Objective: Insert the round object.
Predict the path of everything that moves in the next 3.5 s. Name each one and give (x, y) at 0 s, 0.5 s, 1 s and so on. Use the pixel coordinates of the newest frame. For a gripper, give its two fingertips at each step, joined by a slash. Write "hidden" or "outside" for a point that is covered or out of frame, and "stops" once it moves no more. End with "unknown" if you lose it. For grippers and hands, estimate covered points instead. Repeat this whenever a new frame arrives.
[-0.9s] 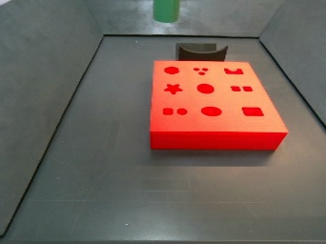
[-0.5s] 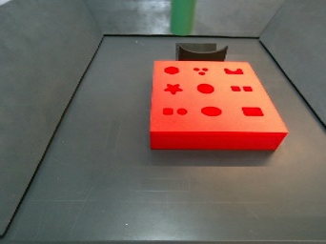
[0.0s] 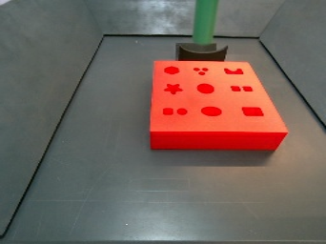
green cylinder peg: (207, 8) (215, 35) (216, 55) (211, 65) (211, 72) (207, 82) (206, 84) (205, 86)
gripper: outside (227, 29)/(205, 30) (227, 49)/(206, 49) (222, 59)/(202, 59) (222, 66)/(203, 65) (216, 79)/(198, 77) (216, 79)/(198, 77) (215, 82)/(197, 80)

